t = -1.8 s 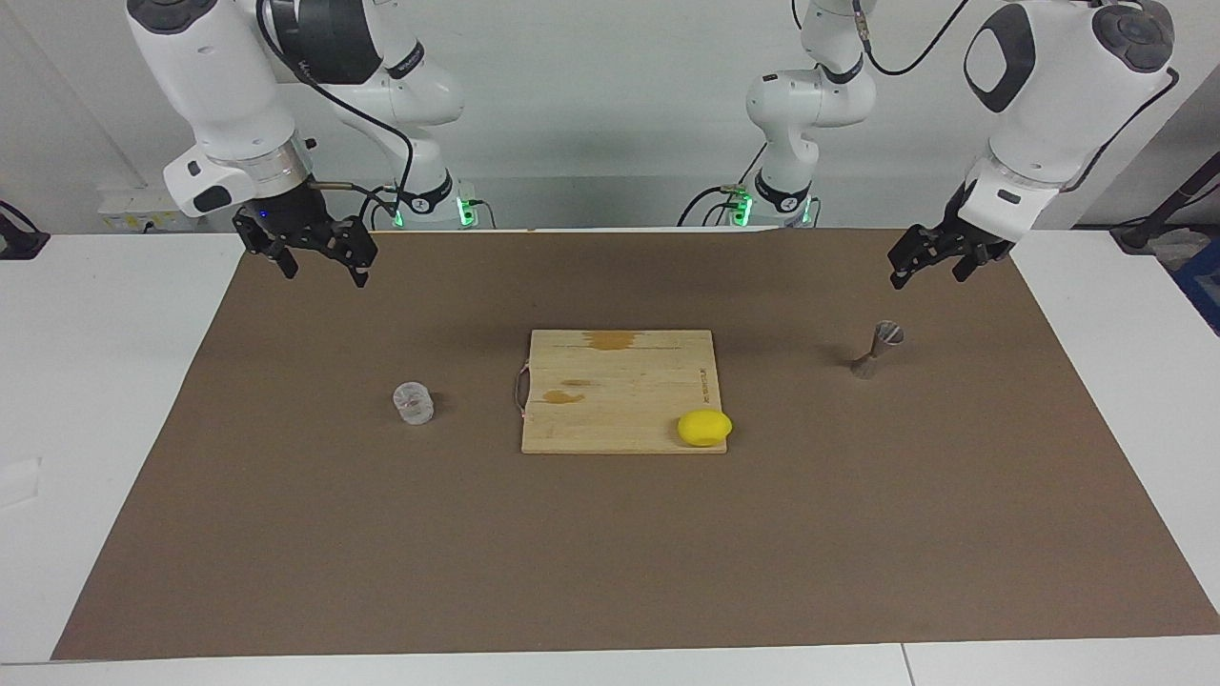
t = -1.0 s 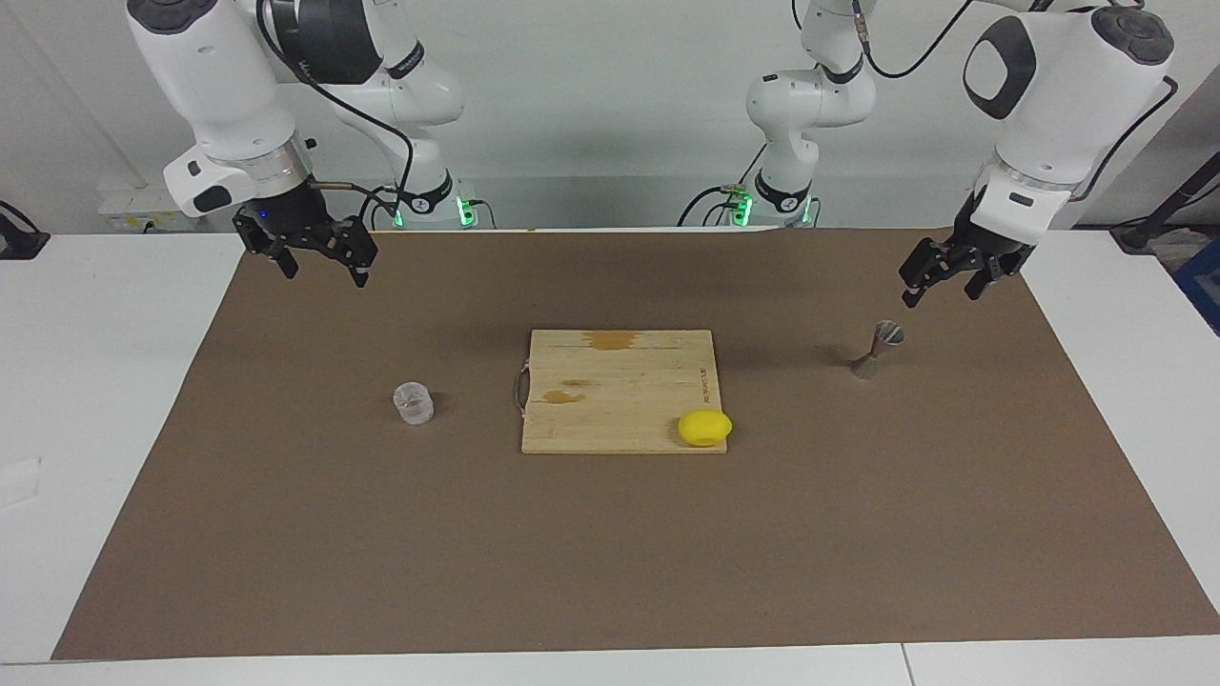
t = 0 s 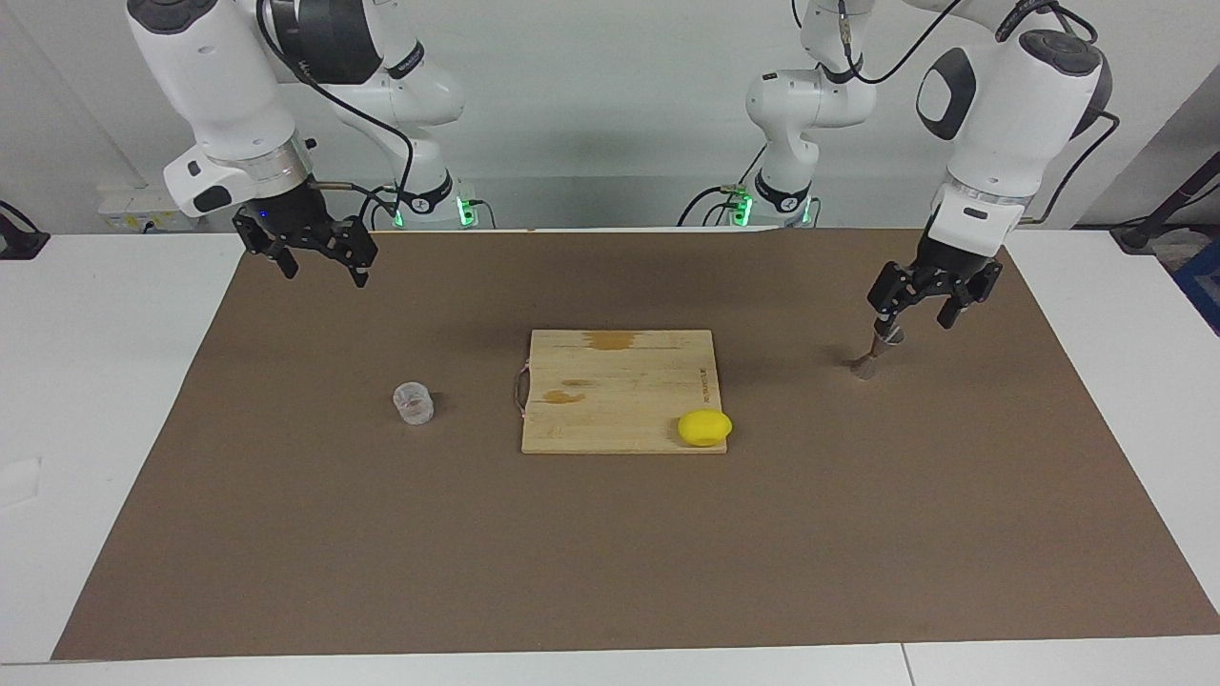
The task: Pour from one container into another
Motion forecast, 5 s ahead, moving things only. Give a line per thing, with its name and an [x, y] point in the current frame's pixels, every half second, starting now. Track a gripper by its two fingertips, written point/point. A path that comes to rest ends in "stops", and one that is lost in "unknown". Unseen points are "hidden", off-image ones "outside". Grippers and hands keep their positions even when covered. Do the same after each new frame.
robot's left gripper: [886, 328]/[944, 321] [845, 315]/[904, 311] [848, 308]/[906, 303] [920, 295]/[968, 302] [937, 292]/[977, 322] [949, 288]/[979, 334] [929, 300]/[952, 347] [903, 320]/[928, 364] [887, 311]/[909, 355] [873, 310]/[893, 354] [875, 310]/[895, 353]

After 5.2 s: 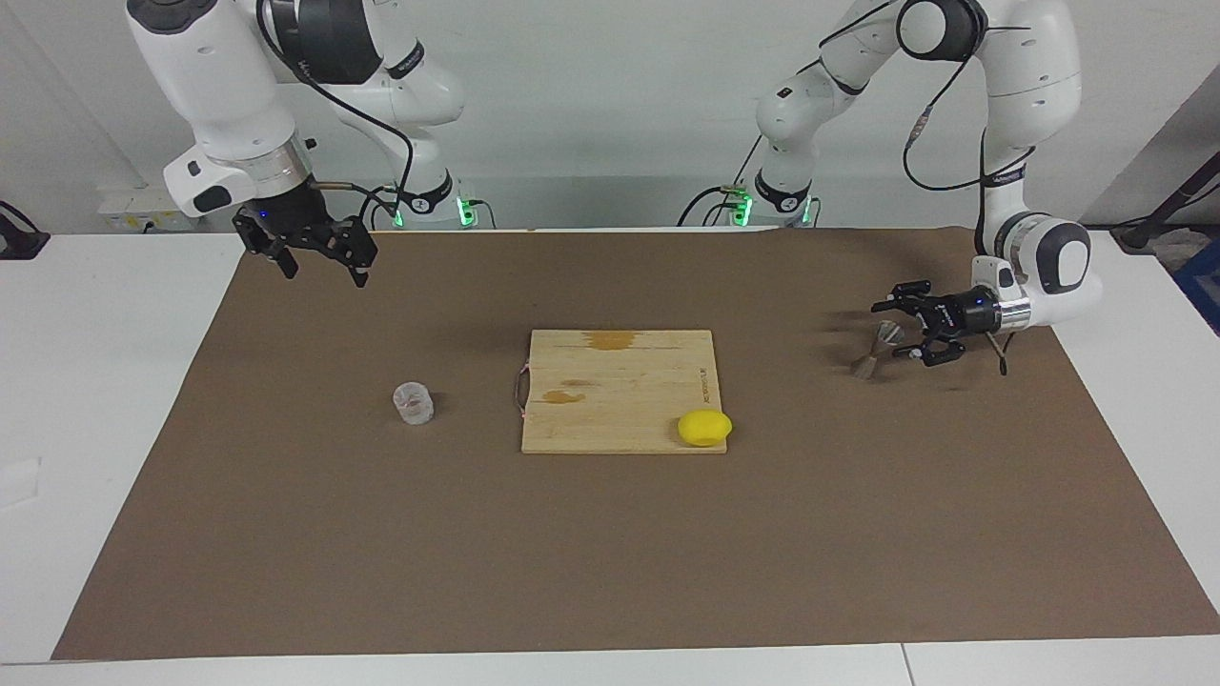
metal jigger: [877, 349] [875, 349] [872, 351] [841, 356] [781, 356] [725, 357] [684, 360] [581, 357] [565, 362] stops
robot's left gripper: [876, 311]/[895, 352] [874, 321]/[886, 344] [876, 322]/[887, 345] [846, 327]/[854, 353] [783, 326]/[787, 354] [713, 330]/[715, 360] [619, 336]/[624, 365] [552, 328]/[560, 355] [550, 335]/[559, 359] [557, 339]/[572, 372] [585, 343]/[608, 386]

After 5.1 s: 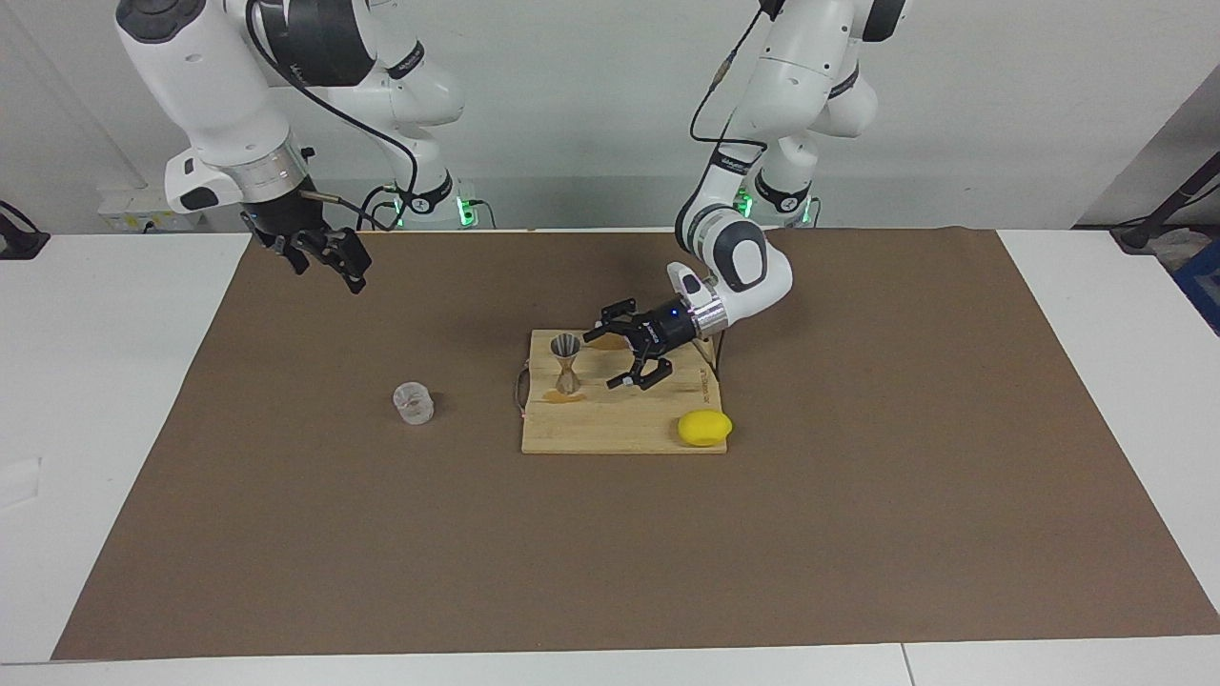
small clear glass: [414, 402] [414, 402] [414, 402] [414, 402] [414, 402] [414, 402] [414, 402] [414, 401] [417, 397] [439, 391] [496, 380]
robot's left gripper: [598, 343]/[621, 386] [672, 341]/[691, 382] [785, 338]/[798, 376] [886, 329]/[892, 367] [971, 318]/[974, 360] [1008, 298]/[1013, 346] [954, 290]/[981, 343] [920, 256]/[979, 288] [920, 241]/[986, 257] [969, 254]/[1035, 255] [966, 258]/[1030, 256]
robot's right gripper: [312, 270]/[360, 292] [357, 278]/[377, 319] [371, 333]/[378, 381] [364, 372]/[360, 421] [389, 388]/[385, 435] [402, 386]/[397, 432] [415, 381]/[413, 426] [418, 391]/[417, 419] [419, 389]/[417, 414] [469, 386]/[468, 411] [498, 380]/[500, 405]

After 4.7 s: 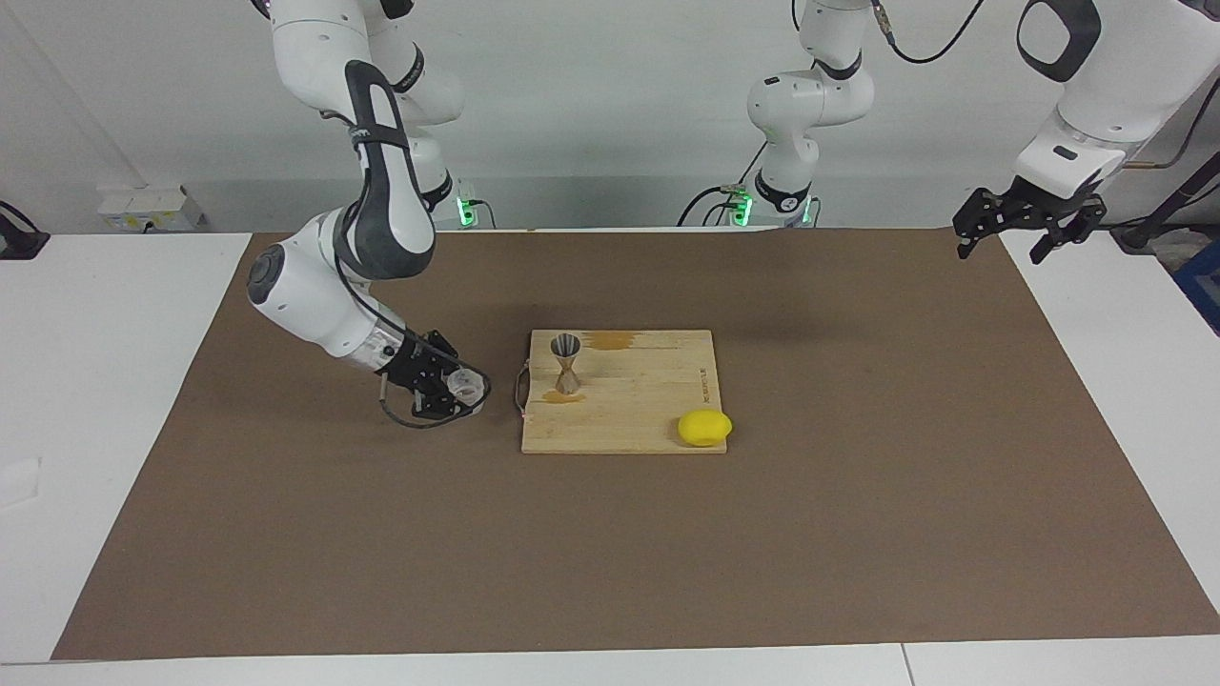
small clear glass: [465, 387] [517, 375] [524, 370] [531, 364] [533, 359] [532, 353] [533, 350] [534, 349] [532, 349] [526, 351] [495, 359]
robot's left gripper: [967, 256]/[1032, 254] [972, 263]/[1037, 260] [975, 279]/[1040, 276] [977, 278]/[1041, 273] [971, 271]/[1034, 266] stops
robot's right gripper: [480, 385]/[480, 410] [514, 373]/[518, 398] [525, 360]/[532, 385] [520, 359]/[531, 382] [523, 355]/[536, 377] [520, 352]/[536, 373] [523, 349]/[540, 370] [522, 348]/[539, 369] [521, 348]/[537, 369] [523, 346]/[537, 368] [502, 352]/[513, 376]

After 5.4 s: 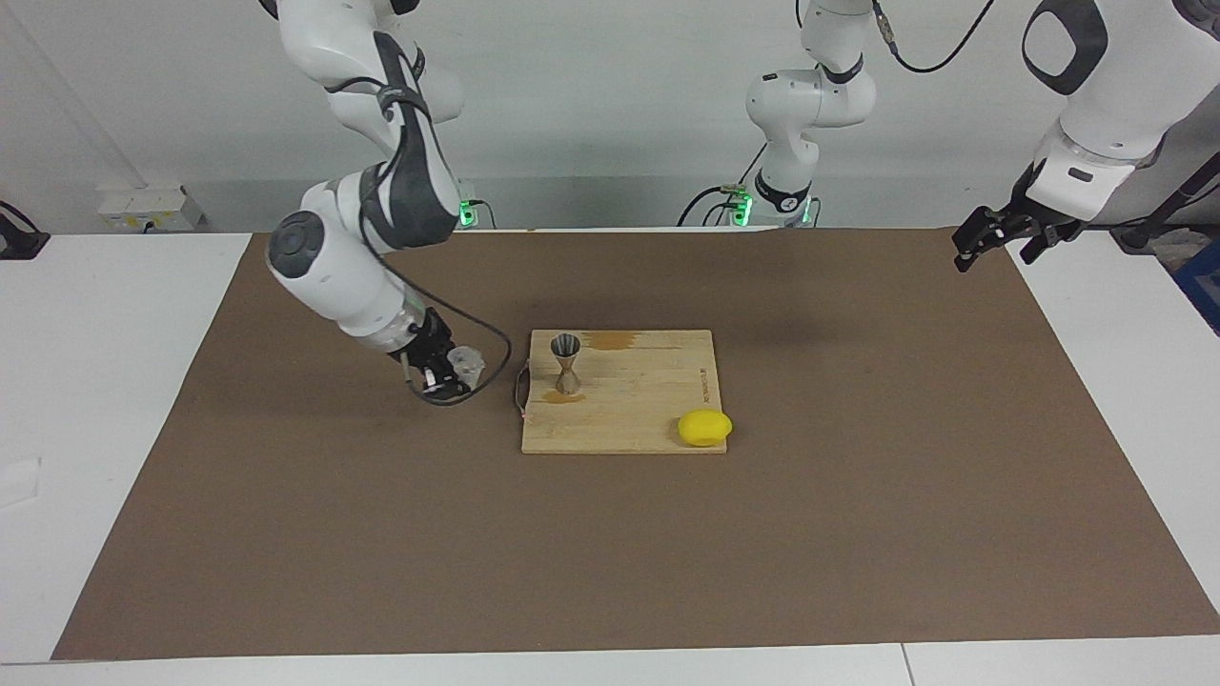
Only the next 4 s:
small clear glass: [463, 366] [396, 373] stops
robot's left gripper: [965, 265]/[1026, 257] [965, 265]/[1026, 257] [965, 265]/[1026, 257] [965, 265]/[1026, 257] [965, 265]/[1025, 257] [964, 266]/[1024, 257] [931, 268]/[990, 262] [916, 268]/[976, 262] [918, 266]/[978, 260]
robot's right gripper: [460, 364]/[465, 390] [400, 368]/[401, 393] [394, 368]/[395, 391] [395, 368]/[396, 393] [374, 350]/[376, 390] [361, 326]/[392, 356] [353, 311]/[406, 321] [311, 295]/[373, 299] [287, 279]/[354, 284]

